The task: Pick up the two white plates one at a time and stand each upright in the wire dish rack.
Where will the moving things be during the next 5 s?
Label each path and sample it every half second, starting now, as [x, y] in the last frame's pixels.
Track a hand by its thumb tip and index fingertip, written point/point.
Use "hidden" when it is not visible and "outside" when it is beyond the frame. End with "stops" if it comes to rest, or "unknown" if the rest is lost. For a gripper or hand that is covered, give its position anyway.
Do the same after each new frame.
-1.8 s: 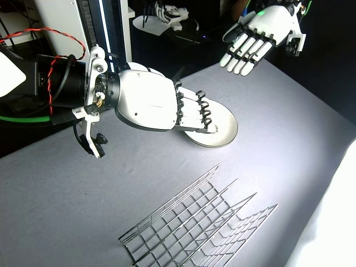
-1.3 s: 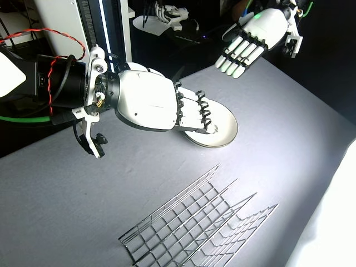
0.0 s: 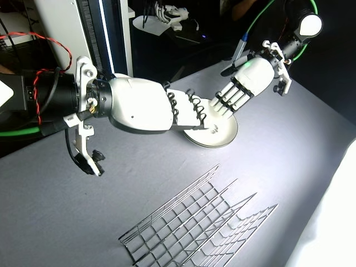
white plate: [209, 123] [209, 123] [209, 123] [208, 124] [205, 125] [200, 127] stops
left robot hand: [155, 100]/[201, 110] [145, 122]/[202, 108] [147, 139]/[205, 111] [152, 142]/[205, 112] [154, 144]/[206, 112] [148, 145]/[202, 117] [148, 145]/[199, 120] [157, 143]/[202, 119] [163, 145]/[202, 122] [168, 147]/[201, 124] [177, 137]/[197, 123]
right robot hand: [222, 75]/[212, 105] [224, 81]/[215, 112] [224, 83]/[215, 113] [219, 84]/[209, 114] [213, 86]/[204, 119] [208, 91]/[198, 125] stops

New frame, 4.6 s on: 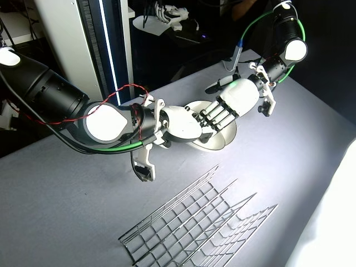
white plate: [199, 127] [197, 126] [196, 125] [199, 116] [210, 106] [225, 111] [241, 115] [245, 130] [232, 160] [218, 189] [202, 211]
left robot hand: [169, 146]/[201, 124] [179, 134]/[196, 122] [181, 130]/[195, 120] [188, 119]/[202, 108] [202, 105]/[219, 95] [219, 104]/[239, 95] [236, 103]/[260, 95] [239, 116]/[268, 109] [223, 147]/[256, 145] [207, 176]/[243, 180] [188, 195]/[226, 207]
right robot hand: [206, 92]/[196, 127] [206, 92]/[196, 126] [220, 83]/[216, 116] [236, 64]/[242, 99] [244, 55]/[253, 90] [242, 54]/[250, 90] [241, 53]/[247, 91] [236, 56]/[240, 93] [226, 64]/[229, 100] [218, 72]/[220, 106] [215, 74]/[217, 108]

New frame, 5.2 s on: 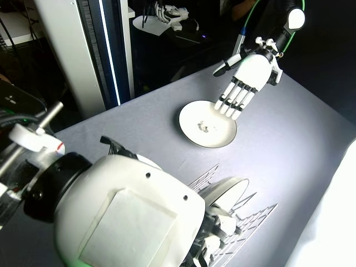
white plate: [195, 220] [187, 228] [181, 232] [182, 235] [183, 234] hidden hidden [183, 234] stops
white plate: [208, 124] [208, 124] [208, 124] [208, 124] [208, 124] [210, 123] [215, 120] [219, 117] stops
left robot hand: [181, 203]/[219, 219] [175, 211]/[204, 229] [167, 217]/[195, 233] [166, 219]/[192, 235] [176, 204]/[209, 231] [186, 176]/[246, 212] [176, 153]/[240, 147] [172, 137]/[235, 108] [178, 134]/[231, 108] [185, 130]/[227, 108] [187, 135]/[224, 114]

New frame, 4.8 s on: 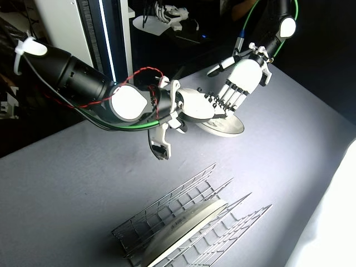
white plate: [183, 234] [183, 234] [183, 234] [183, 234] [183, 234] [183, 234] [183, 234] [183, 234] [183, 234] [182, 235] [172, 243]
white plate: [218, 119] [219, 118] [219, 118] [220, 116] [219, 113] [210, 121] [219, 101] [229, 110] [216, 134] [201, 166] [195, 178]
left robot hand: [185, 132]/[224, 111] [191, 138]/[224, 117] [198, 137]/[223, 117] [205, 128]/[223, 114] [209, 119]/[223, 109] [201, 123]/[215, 115] [210, 104]/[226, 96] [214, 105]/[238, 99] [200, 128]/[227, 125] [187, 157]/[214, 161] [180, 167]/[206, 173]
right robot hand: [209, 75]/[213, 106] [209, 75]/[213, 106] [209, 75]/[213, 106] [209, 75]/[215, 105] [210, 74]/[219, 102] [217, 71]/[222, 102] [222, 60]/[229, 92] [221, 60]/[231, 92] [226, 67]/[235, 98] [226, 66]/[234, 101] [228, 67]/[236, 102]

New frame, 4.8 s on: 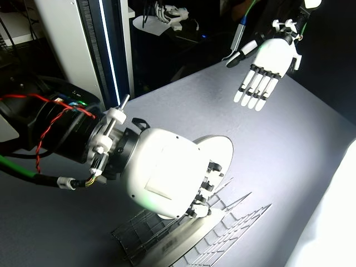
white plate: [177, 242] [165, 245] [164, 245] [160, 246] [152, 249] [152, 249] [152, 249] [155, 248] [159, 248] stops
white plate: [195, 177] [194, 179] [194, 179] [191, 179] [187, 181] [188, 180] [188, 180] [191, 186] [193, 191] [193, 194] [193, 194]
left robot hand: [181, 167]/[206, 172] [179, 168]/[205, 174] [179, 168]/[206, 174] [177, 167]/[202, 173] [174, 170]/[200, 175] [174, 167]/[209, 172] [176, 167]/[216, 171] [180, 174]/[217, 178] [184, 177]/[227, 181] [195, 165]/[250, 169] [199, 134]/[251, 131]
right robot hand: [228, 66]/[235, 101] [229, 67]/[238, 102] [229, 67]/[238, 102] [229, 67]/[238, 102] [229, 67]/[238, 102] [228, 67]/[237, 102] [228, 67]/[237, 102] [227, 67]/[235, 102] [225, 67]/[233, 102] [224, 66]/[231, 101] [220, 63]/[228, 93]

